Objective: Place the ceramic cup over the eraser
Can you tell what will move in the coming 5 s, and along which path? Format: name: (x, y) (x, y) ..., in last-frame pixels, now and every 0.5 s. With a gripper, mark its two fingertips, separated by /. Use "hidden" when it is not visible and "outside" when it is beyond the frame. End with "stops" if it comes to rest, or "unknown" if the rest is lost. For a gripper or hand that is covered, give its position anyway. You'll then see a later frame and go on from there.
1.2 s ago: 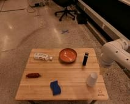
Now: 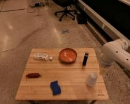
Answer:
white cup: (92, 80) (92, 80) (92, 80) (92, 80) (92, 80) (92, 80) (92, 80) (93, 76) (94, 70) (94, 60) (93, 54)
robot's right gripper: (100, 74)/(97, 62) (100, 74)/(97, 62) (100, 74)/(97, 62) (97, 79)/(93, 67) (94, 81)/(90, 70) (93, 81)/(90, 71) (92, 78)/(91, 74) (93, 73)/(93, 72) (94, 65)/(93, 64) (94, 55)/(93, 54) (94, 49)/(94, 48)

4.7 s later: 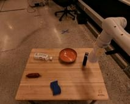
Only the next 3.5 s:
white cup: (94, 56) (93, 53) (90, 52) (88, 54) (87, 55) (86, 58) (85, 60) (86, 60)
robot's right gripper: (94, 52)/(94, 51) (93, 48)/(93, 47) (90, 48)/(89, 48) (87, 50)/(87, 49) (86, 51)/(85, 51) (86, 57)/(84, 52) (87, 61)/(82, 50) (86, 61)/(82, 50)

